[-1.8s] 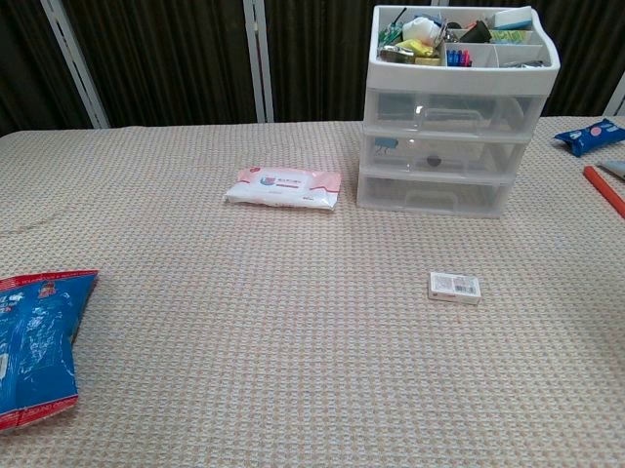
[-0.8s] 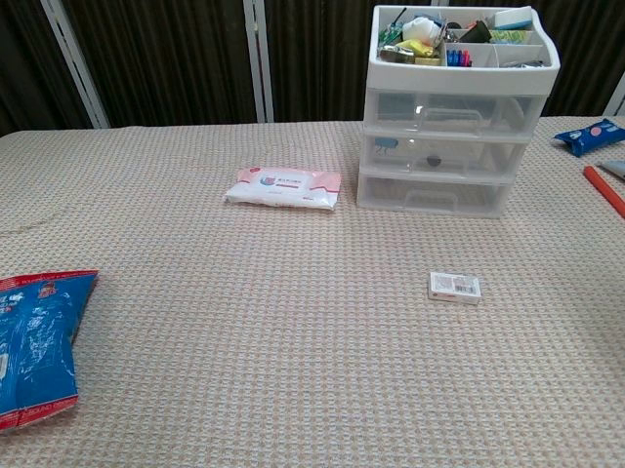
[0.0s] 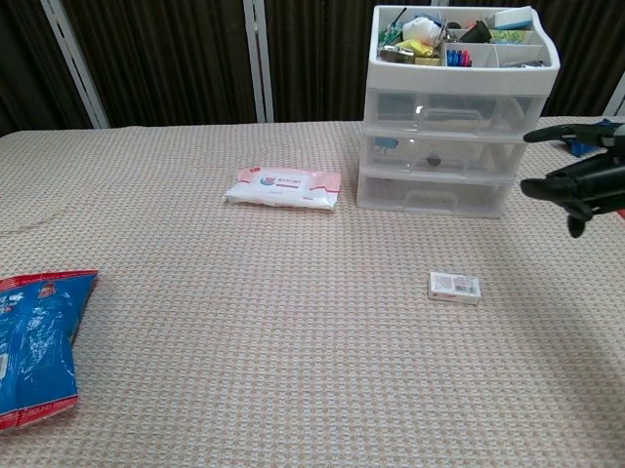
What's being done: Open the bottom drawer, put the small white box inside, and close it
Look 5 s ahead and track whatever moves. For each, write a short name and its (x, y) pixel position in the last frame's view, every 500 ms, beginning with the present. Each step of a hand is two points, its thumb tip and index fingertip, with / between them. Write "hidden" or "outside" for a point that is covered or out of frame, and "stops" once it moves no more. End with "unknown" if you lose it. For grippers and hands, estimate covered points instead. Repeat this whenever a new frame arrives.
clear plastic drawer: (441, 152) (441, 152) (441, 152) (441, 152) (440, 152) (436, 150) (433, 156) (431, 163) stops
right robot hand: (522, 186)/(524, 138) (435, 185)/(416, 171) (418, 188)/(399, 173) (416, 180)/(398, 167) (413, 171)/(396, 161) (409, 166)/(393, 159) (405, 180)/(387, 171) (413, 203)/(396, 193) (418, 193)/(437, 176) (452, 186)/(463, 164) (474, 175)/(481, 152)

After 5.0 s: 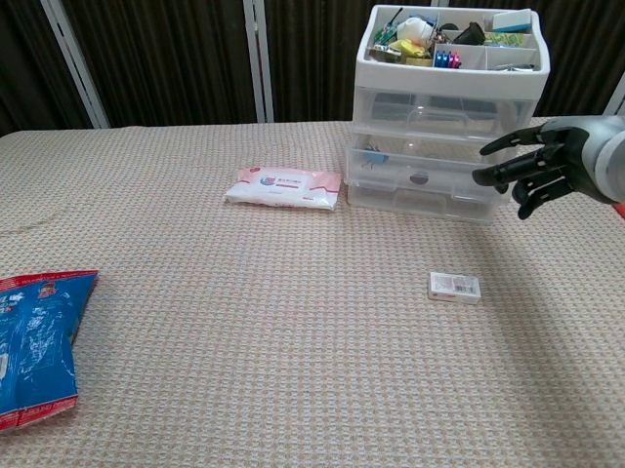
small white box: (454, 288) (454, 288) (454, 288) (454, 288) (454, 288) (454, 288) (454, 288) (454, 288) (454, 288) (455, 287) (466, 261)
clear plastic drawer: (432, 165) (430, 176) (433, 185) (436, 191) stops
right robot hand: (474, 175)/(481, 152) (478, 188)/(480, 176) (486, 196)/(485, 185) (486, 201)/(495, 163) (485, 255)/(485, 192) (484, 304)/(481, 226) (483, 315)/(479, 246) (472, 312)/(471, 261) (460, 308)/(463, 274) (456, 303)/(465, 277) (466, 279)/(477, 250)

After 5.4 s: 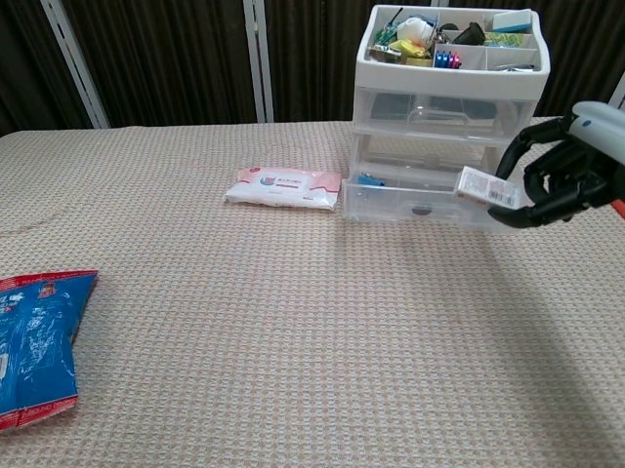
small white box: (487, 189) (479, 167) (463, 191) (463, 192) (463, 192) (463, 192) (464, 189) (466, 182) (460, 181) (457, 179) (454, 175)
clear plastic drawer: (436, 192) (436, 192) (436, 192) (436, 192) (436, 192) (436, 192) (437, 189) (438, 180) (435, 180) (433, 178) (429, 172)
right robot hand: (488, 211)/(499, 178) (486, 169)/(496, 136) (483, 166)/(487, 118) (501, 198)/(479, 120) (521, 275)/(454, 177) (514, 306)/(430, 234) (507, 292)/(425, 233) (504, 278)/(427, 221) (491, 280)/(414, 220) (480, 285)/(404, 218) (471, 280)/(397, 211)

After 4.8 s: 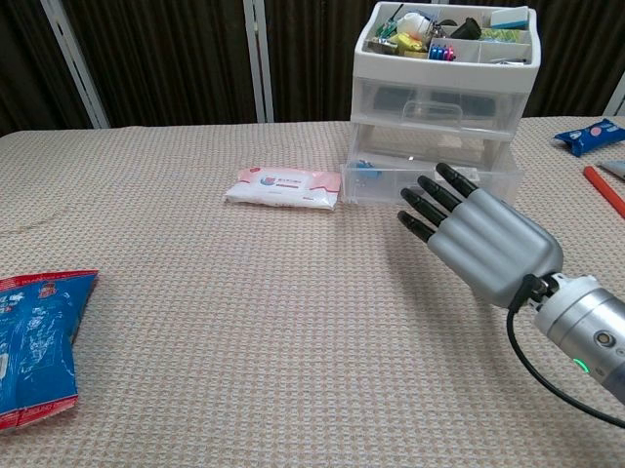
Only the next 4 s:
small white box: (456, 176) (451, 173) (450, 175) (447, 170) (449, 162) (454, 153) (461, 145) stops
clear plastic drawer: (431, 175) (427, 169) (427, 171) (423, 165) (423, 156) (426, 148) (432, 139) stops
right robot hand: (475, 287)/(398, 214) (467, 271)/(395, 207) (454, 280)/(379, 213) (446, 259)/(377, 200) (450, 243)/(387, 186) (473, 228)/(415, 174) (502, 219)/(446, 166) (494, 224)/(436, 145) (587, 85)/(610, 44)

